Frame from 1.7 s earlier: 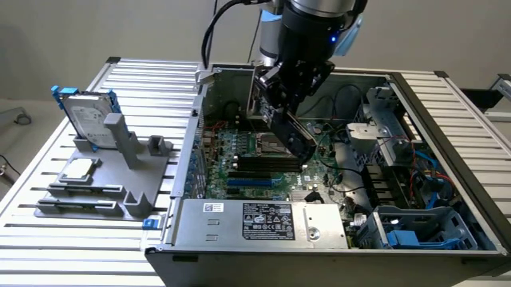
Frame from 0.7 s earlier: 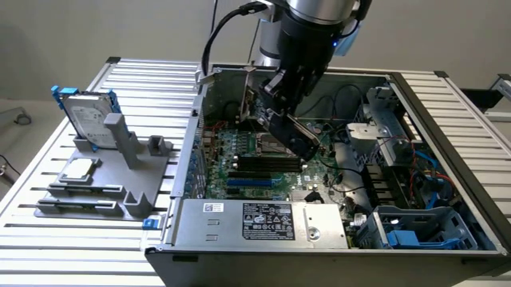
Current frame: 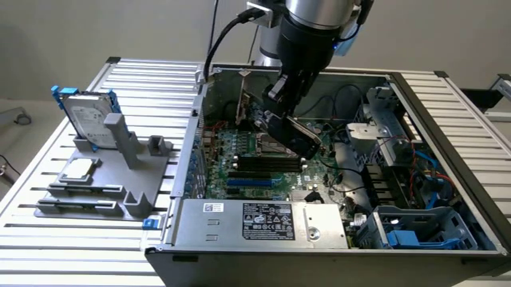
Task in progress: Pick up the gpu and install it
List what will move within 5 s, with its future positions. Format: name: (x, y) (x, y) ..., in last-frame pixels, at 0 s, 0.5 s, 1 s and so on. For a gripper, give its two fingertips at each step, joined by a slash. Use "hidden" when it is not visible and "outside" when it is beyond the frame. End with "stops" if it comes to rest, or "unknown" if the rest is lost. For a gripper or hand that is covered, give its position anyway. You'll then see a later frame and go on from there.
black graphics card: (278, 124) (277, 125) (277, 126) (276, 128) (276, 129) (275, 130) (275, 132) (276, 133) (277, 135) (278, 138) (277, 141)
gripper: (283, 118)/(278, 123) (282, 119)/(278, 124) (281, 120)/(277, 125) (279, 121)/(277, 127) (278, 123)/(276, 129) (277, 125)/(276, 131) (276, 126)/(276, 133) (277, 128)/(277, 134) (279, 129)/(279, 136) (279, 131)/(279, 138) (278, 135)/(279, 142)

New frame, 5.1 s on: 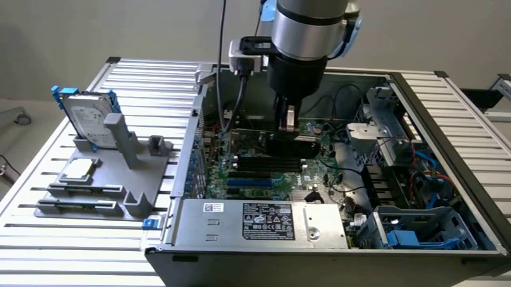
black graphics card: (277, 142) (271, 146) (266, 150) (264, 153) (262, 156) (259, 159) (257, 161) (255, 163) (252, 165) stops
gripper: (278, 136)/(278, 143) (272, 140)/(273, 147) (269, 143)/(270, 150) (267, 146)/(268, 153) (264, 149)/(265, 156) (261, 152)/(261, 159) (259, 154)/(259, 161) (257, 156)/(257, 163) (255, 158)/(255, 165) stops

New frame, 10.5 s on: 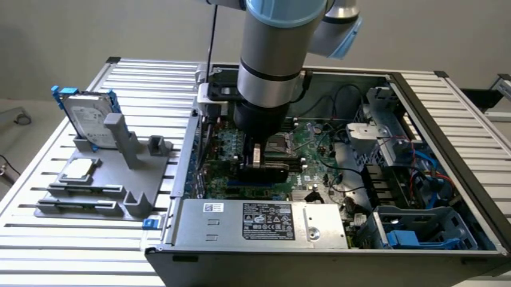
gripper: (248, 165)/(249, 172) (248, 165)/(248, 172) (248, 166)/(249, 173) (249, 166)/(249, 173) (249, 166)/(249, 173) (249, 166)/(249, 173) (249, 162)/(249, 173) (249, 152)/(250, 171) (249, 146)/(250, 165) (249, 151)/(249, 160) (249, 155)/(249, 156)

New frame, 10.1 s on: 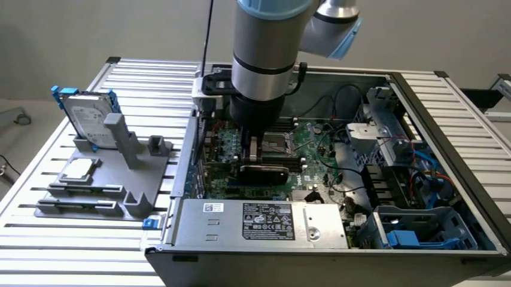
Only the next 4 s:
gripper: (248, 161)/(248, 161) (247, 162)/(247, 162) (248, 161)/(248, 162) (248, 155)/(248, 156) (244, 155)/(244, 155) (236, 154)/(236, 155) (228, 154)/(228, 155) (221, 155)/(221, 155) (215, 156)/(215, 157)

